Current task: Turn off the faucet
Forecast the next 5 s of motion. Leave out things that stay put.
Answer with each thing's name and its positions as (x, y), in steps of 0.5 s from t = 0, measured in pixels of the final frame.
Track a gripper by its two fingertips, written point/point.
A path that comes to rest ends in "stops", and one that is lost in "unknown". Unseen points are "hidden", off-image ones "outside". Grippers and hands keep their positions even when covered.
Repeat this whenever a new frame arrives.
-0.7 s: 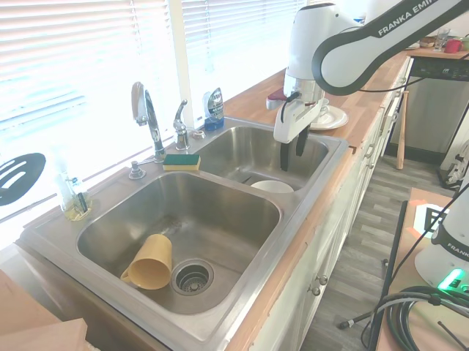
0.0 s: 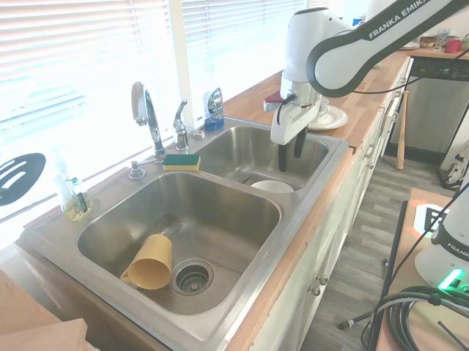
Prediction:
chrome faucet handle: (180, 116) (180, 116) (180, 116) (180, 116) (180, 116) (180, 116) (180, 116) (181, 116) (183, 118) (187, 122) (188, 123)
robot gripper: (282, 171)/(298, 157) (275, 164)/(285, 154) (268, 156)/(273, 152) (247, 144)/(249, 143) (206, 125)/(208, 124) (186, 115)/(188, 114) (181, 110)/(183, 110) (179, 109)/(181, 108) (181, 113)/(183, 112) (182, 119)/(184, 118) (187, 120)/(189, 119)

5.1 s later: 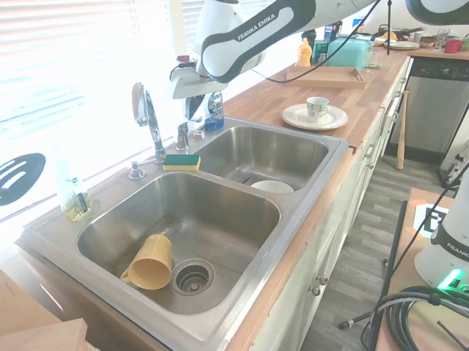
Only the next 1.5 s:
robot gripper: (188, 120)/(191, 119) (213, 126)/(215, 125) (252, 140)/(254, 139) (284, 152)/(286, 151)

